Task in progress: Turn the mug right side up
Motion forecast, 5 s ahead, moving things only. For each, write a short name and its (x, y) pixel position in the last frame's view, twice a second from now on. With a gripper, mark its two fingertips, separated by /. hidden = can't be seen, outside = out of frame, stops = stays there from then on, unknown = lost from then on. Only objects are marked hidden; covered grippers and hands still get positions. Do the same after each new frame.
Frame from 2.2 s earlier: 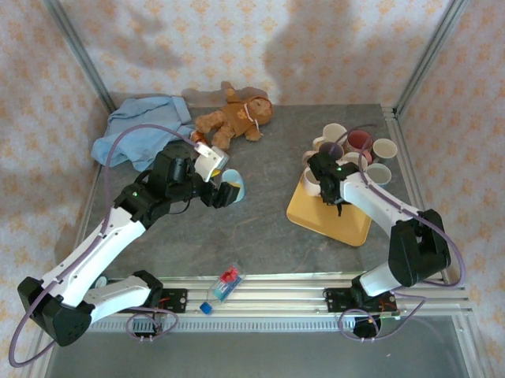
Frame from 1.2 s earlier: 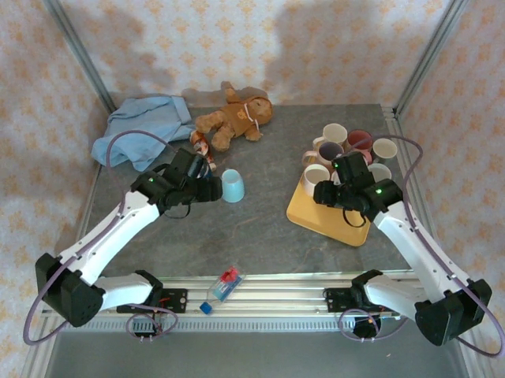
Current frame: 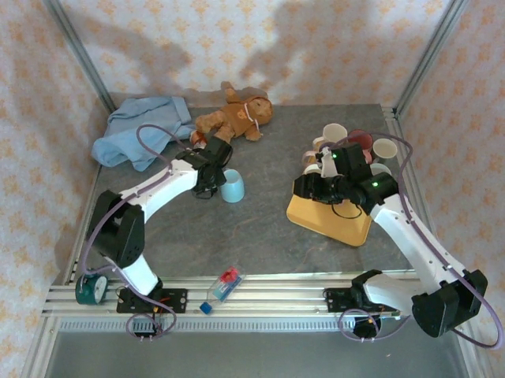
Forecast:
robot's left gripper: (202, 185)/(214, 179) (205, 178)/(214, 173) (206, 174)/(215, 169) (199, 174)/(213, 166) (205, 179)/(214, 174) (207, 183)/(214, 179) (205, 182)/(212, 178) (206, 184)/(213, 181) (208, 182)/(211, 181) (209, 186)/(211, 185) (207, 175)/(209, 173)

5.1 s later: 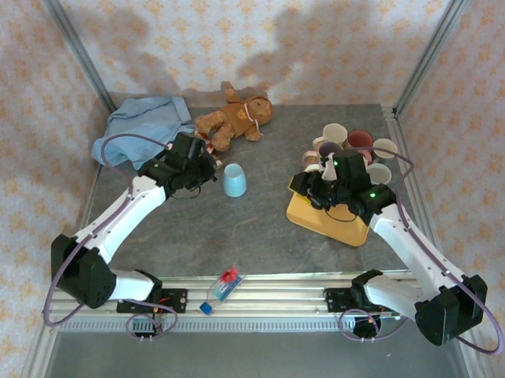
dark blue mug: hidden hidden (231, 129) (244, 125) (252, 122) (252, 122) (252, 121) (249, 120) (249, 126) (256, 136) (269, 151)
robot's left gripper: (208, 171)/(210, 170) (223, 159)/(224, 158) (235, 144)/(236, 143) (247, 138)/(248, 137) (255, 136)/(256, 135) (256, 136)/(256, 136) (256, 136)/(256, 136) (254, 136)/(255, 136) (249, 144)/(253, 139) (243, 153)/(251, 147) (229, 152)/(242, 151)
robot's right gripper: (290, 186)/(298, 194) (285, 171)/(290, 182) (277, 164)/(278, 177) (273, 148)/(271, 162) (273, 140)/(269, 154) (269, 140)/(265, 153) (266, 138)/(263, 149) (261, 138)/(260, 140) (261, 140)/(260, 143) (268, 148)/(268, 150) (278, 162)/(280, 163)

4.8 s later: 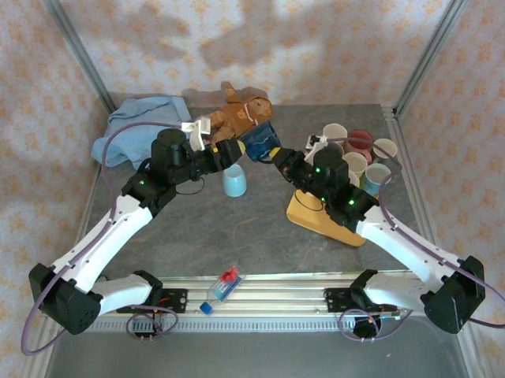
dark blue mug: (260, 143) (284, 162) (309, 181) (313, 203) (326, 205) (339, 206) (351, 208) (355, 210) (357, 213) (357, 214) hidden
robot's left gripper: (232, 151)/(243, 146) (226, 158)/(241, 159) (231, 161)/(245, 163) (232, 166)/(246, 168) (231, 168)/(245, 171) (231, 168)/(245, 171) (232, 168)/(246, 171) (232, 168)/(246, 171) (232, 168)/(246, 171) (231, 168)/(246, 170) (220, 168)/(236, 170)
robot's right gripper: (273, 153)/(274, 154) (294, 171)/(296, 171) (324, 190)/(326, 190) (317, 210)/(319, 210) (315, 210)/(317, 210) (339, 217)/(341, 218) (353, 219)/(355, 220) (357, 219)/(359, 220) (357, 221)/(360, 222) (351, 222)/(360, 227) (348, 212)/(360, 220)

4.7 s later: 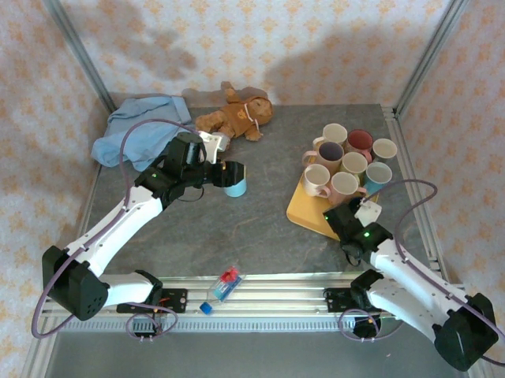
light blue mug: (234, 180) (234, 180) (234, 180) (234, 180) (236, 182) (245, 183) (245, 183) (245, 184) (249, 187) (258, 194) (262, 197)
robot's left gripper: (229, 167)/(244, 170) (213, 171)/(230, 171) (212, 172)/(230, 170) (221, 167)/(237, 166) (224, 177)/(239, 176) (241, 184)/(254, 182) (228, 165)/(244, 164) (234, 174)/(248, 175) (234, 181)/(246, 181) (253, 192)/(266, 193) (240, 169)/(252, 172)
robot's right gripper: (350, 222)/(362, 229) (346, 203)/(358, 211) (333, 198)/(346, 204) (320, 196)/(332, 200) (315, 193)/(327, 198) (315, 192)/(327, 197) (316, 192)/(328, 197) (315, 192)/(328, 197) (314, 192)/(327, 197) (315, 192)/(327, 197) (309, 197)/(320, 201)

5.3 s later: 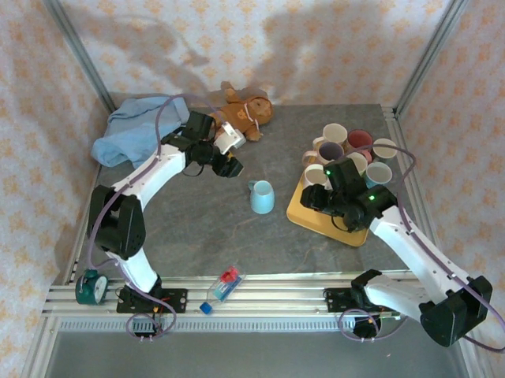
light blue mug: (262, 197) (262, 197) (262, 197) (262, 197) (262, 200) (262, 204) (263, 205) (262, 207) (260, 212) (250, 186) (241, 160)
robot's left gripper: (233, 157)/(242, 168) (240, 162)/(239, 181) (254, 175)/(248, 189) (255, 178)/(248, 190) (257, 183)/(250, 193) (250, 198)/(244, 208) (253, 196)/(250, 205) (251, 199)/(250, 201) (247, 208)/(247, 208) (241, 192)/(241, 193) (226, 170)/(227, 171)
robot's right gripper: (305, 198)/(317, 202) (297, 195)/(309, 198) (297, 191)/(308, 194) (298, 191)/(309, 195) (297, 192)/(308, 196) (298, 192)/(309, 196) (298, 191)/(309, 195) (299, 191)/(309, 195) (299, 190)/(309, 194) (295, 185)/(305, 188) (290, 176)/(297, 174)

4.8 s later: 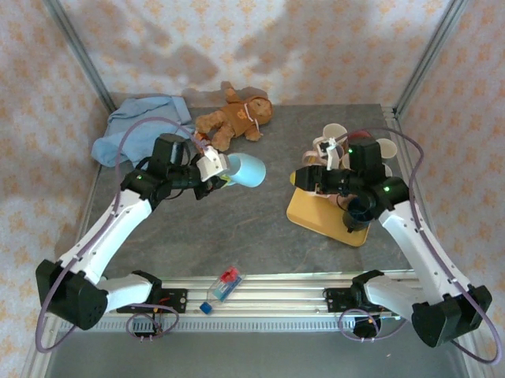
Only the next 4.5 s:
light blue mug: (245, 171) (237, 144) (231, 122) (241, 116) (254, 121) (254, 114) (253, 107) (251, 104) (251, 105) (269, 116)
robot's left gripper: (229, 176)/(230, 177) (225, 159)/(226, 160) (224, 137)/(225, 138) (233, 129)/(233, 130) (247, 137)/(248, 138) (248, 131)/(248, 132) (249, 125)/(249, 126) (249, 123)/(250, 124) (241, 122)/(249, 130) (227, 130)/(244, 142)
robot's right gripper: (292, 178)/(300, 179) (286, 173)/(292, 171) (279, 169)/(284, 164) (269, 162)/(271, 154) (265, 153)/(266, 144) (262, 146)/(263, 138) (258, 134)/(258, 128) (256, 128)/(257, 127) (260, 128)/(261, 127) (279, 138)/(281, 138)

